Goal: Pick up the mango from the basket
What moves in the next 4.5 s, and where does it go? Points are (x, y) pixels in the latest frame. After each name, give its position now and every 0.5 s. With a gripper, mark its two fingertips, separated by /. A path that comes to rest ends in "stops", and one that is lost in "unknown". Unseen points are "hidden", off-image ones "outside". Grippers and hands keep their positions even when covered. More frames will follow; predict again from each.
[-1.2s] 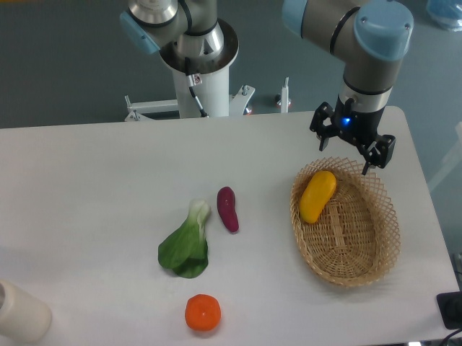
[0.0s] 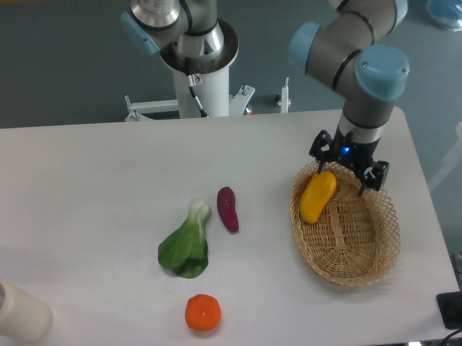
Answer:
yellow mango: (318, 196) (318, 196) (317, 196) (317, 198) (317, 199) (320, 202) (330, 205) (327, 208) (308, 210) (300, 210)
gripper: (359, 191)/(322, 170) (345, 197)/(312, 176) (340, 193)/(309, 172) (339, 198)/(308, 177) (339, 199)/(310, 181) (335, 198)/(314, 185) (348, 199)/(327, 187) (353, 207)/(327, 198) (326, 204)/(297, 196) (317, 204)/(288, 196)

